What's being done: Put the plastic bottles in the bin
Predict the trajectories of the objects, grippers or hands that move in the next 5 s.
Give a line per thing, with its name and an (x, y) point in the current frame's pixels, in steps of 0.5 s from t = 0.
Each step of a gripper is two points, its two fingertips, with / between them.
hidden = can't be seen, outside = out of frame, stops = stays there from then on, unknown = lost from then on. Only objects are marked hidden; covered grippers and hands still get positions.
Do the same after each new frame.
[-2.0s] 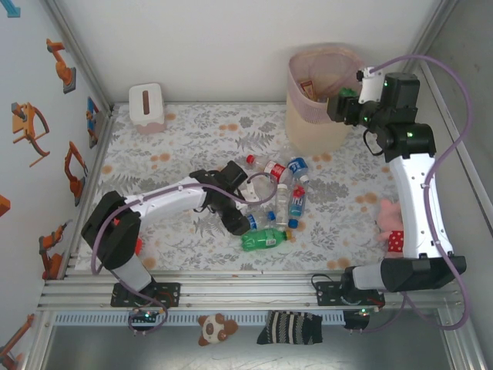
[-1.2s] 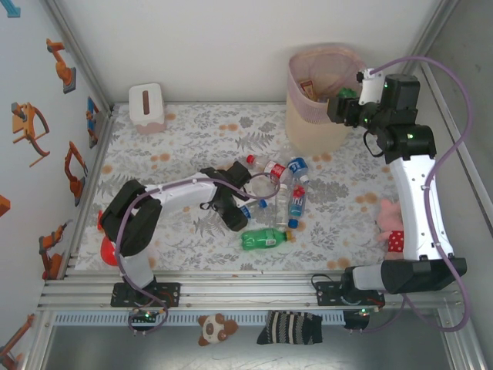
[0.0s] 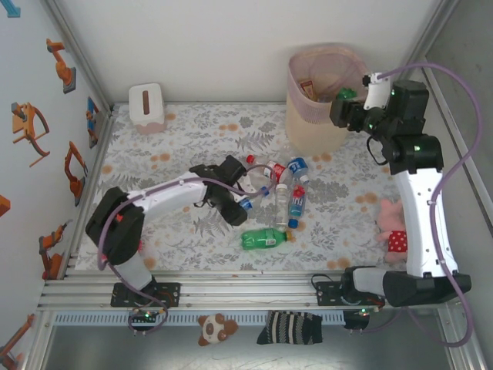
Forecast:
blue-label water bottle with blue cap: (246, 203) (258, 163) (261, 146) (260, 146) (259, 146) (260, 141) (283, 102) (315, 72) (331, 68) (329, 74) (327, 79)
robot's left gripper: (234, 207)/(241, 219) (247, 176)/(256, 189) (266, 151)/(269, 169) (268, 153)/(269, 172) (269, 154)/(269, 173) (266, 151)/(268, 173) (252, 147)/(258, 174) (246, 150)/(254, 175) (244, 151)/(253, 175) stops
robot's right gripper: (334, 105)/(355, 104) (317, 108)/(333, 105) (291, 121)/(301, 105) (265, 147)/(268, 123) (254, 150)/(256, 131) (255, 144)/(257, 129) (266, 116)/(273, 104) (319, 52)/(330, 55) (337, 48)/(344, 60) (332, 61)/(334, 74) (333, 66)/(335, 87)

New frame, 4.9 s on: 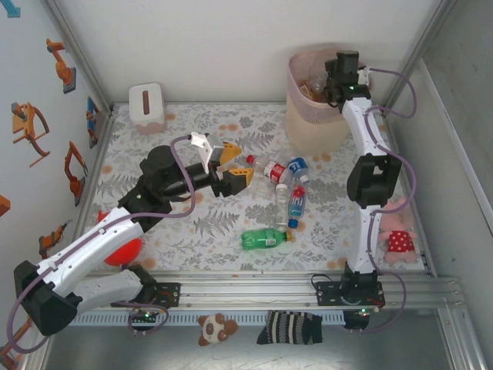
blue-label water bottle with blue cap: (327, 78) (328, 81) (328, 85) stops
red-and-blue label bottle with blue cap: (297, 201) (297, 201) (297, 201) (297, 201) (297, 201) (297, 201) (297, 201) (298, 203) (300, 204) (305, 197) (316, 170)
robot's left gripper: (241, 151)/(252, 172) (238, 149)/(249, 171) (237, 155)/(251, 171) (243, 162)/(257, 175) (247, 167)/(260, 177) (246, 168)/(259, 178) (244, 171)/(257, 181) (239, 173)/(252, 183) stops
robot's right gripper: (333, 66)/(335, 87) (347, 50)/(349, 73) (338, 60)/(349, 77) (337, 101)/(354, 111) (320, 160)/(339, 166) (298, 186)/(316, 191) (292, 192)/(309, 197) (291, 199)/(308, 204) (292, 201)/(307, 205) (298, 199)/(311, 203) (306, 168)/(321, 171)

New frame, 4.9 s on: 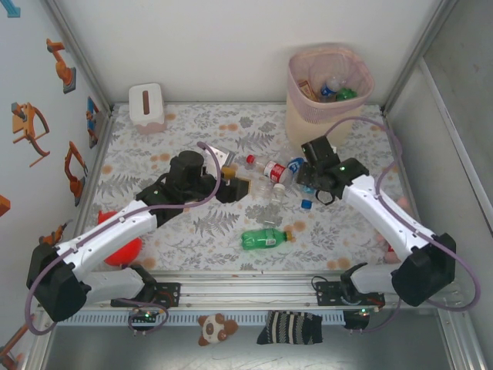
red-and-blue label bottle with blue cap: (312, 180) (330, 131) (348, 82) (347, 67) (336, 71) (332, 80) (333, 89) (335, 95) stops
robot's left gripper: (236, 173)/(249, 183) (235, 173)/(249, 183) (234, 171)/(249, 181) (234, 171)/(248, 181) (234, 172)/(249, 181) (234, 172)/(248, 181) (234, 172)/(248, 181) (230, 176)/(244, 186) (233, 186)/(244, 200) (248, 210)/(254, 230) (255, 227)/(260, 249)
robot's right gripper: (304, 175)/(319, 179) (319, 124)/(335, 127) (344, 72)/(360, 76) (336, 58)/(351, 59) (328, 72)/(341, 72) (323, 91)/(335, 91) (320, 94)/(338, 95) (329, 77)/(349, 79) (335, 77)/(357, 81) (343, 108)/(365, 112) (347, 127)/(370, 131)

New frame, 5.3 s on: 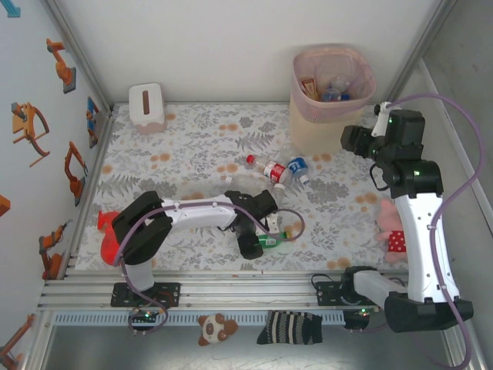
green bottle with yellow cap: (265, 239) (266, 239) (268, 238) (276, 200) (261, 153) (255, 143) (253, 142) (252, 143) (253, 141) (271, 115) (307, 66)
robot's left gripper: (251, 232)/(255, 253) (250, 236)/(252, 253) (253, 234)/(254, 251) (261, 198)/(266, 215) (260, 167)/(265, 182) (264, 155)/(263, 173) (264, 159)/(259, 178) (263, 160)/(258, 179) (263, 160)/(258, 179) (250, 146)/(253, 173) (232, 144)/(243, 168)
robot's right gripper: (348, 132)/(371, 136) (348, 133)/(371, 137) (350, 133)/(373, 137) (348, 131)/(370, 134) (330, 123)/(347, 117) (298, 136)/(307, 117) (260, 156)/(263, 126) (248, 158)/(252, 135) (249, 156)/(252, 138) (256, 135)/(265, 120) (301, 60)/(315, 58)

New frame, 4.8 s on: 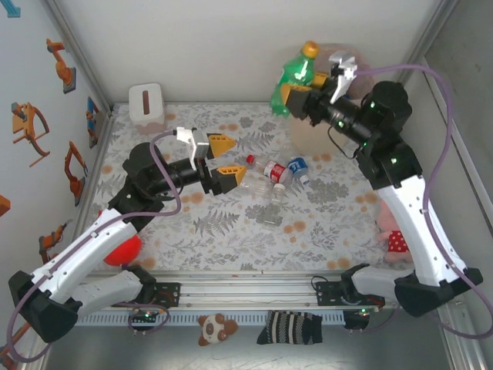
green bottle with yellow cap: (294, 79) (325, 45) (327, 56) (323, 67) (323, 70) (321, 73) (319, 76) stops
robot's left gripper: (235, 144)/(244, 170) (228, 143)/(241, 167) (224, 146)/(238, 168) (222, 149)/(236, 171) (222, 148)/(237, 170) (220, 149)/(235, 169) (219, 151)/(238, 163) (213, 160)/(232, 151) (216, 180)/(223, 163) (227, 187)/(231, 171) (230, 187)/(233, 174)
robot's right gripper: (284, 86)/(298, 78) (318, 41)/(331, 48) (322, 52)/(326, 65) (324, 60)/(326, 75) (328, 57)/(329, 79) (335, 46)/(340, 68) (334, 67)/(347, 84) (348, 85)/(363, 101) (370, 94)/(386, 111) (377, 98)/(393, 115) (378, 100)/(395, 117)

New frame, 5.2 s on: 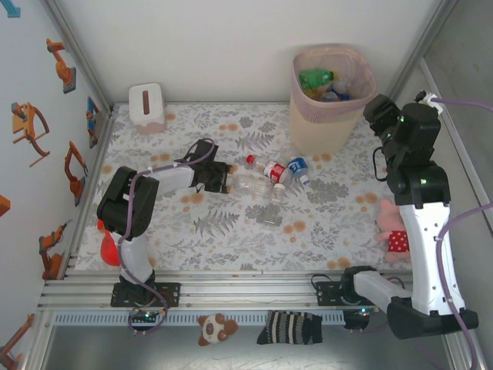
large clear bottle with white-blue cap: (250, 184) (249, 182) (238, 168) (234, 159) (237, 157) (246, 164) (247, 168) (247, 170) (247, 170) (259, 144) (287, 92)
robot's left gripper: (230, 187)/(232, 174) (228, 185)/(230, 178) (216, 164)/(219, 157) (200, 133)/(206, 129) (218, 130)/(223, 132) (226, 132)/(228, 139) (233, 140)/(233, 148) (234, 142)/(233, 151) (234, 143)/(233, 152) (213, 129)/(220, 154) (206, 130)/(216, 154)
robot's right gripper: (379, 100)/(396, 117) (381, 101)/(397, 117) (375, 103)/(393, 117) (337, 106)/(356, 105) (311, 117)/(323, 106) (275, 155)/(281, 133) (253, 182)/(252, 155) (248, 196)/(245, 171) (248, 194)/(247, 173) (252, 178)/(254, 160) (285, 105)/(298, 93)

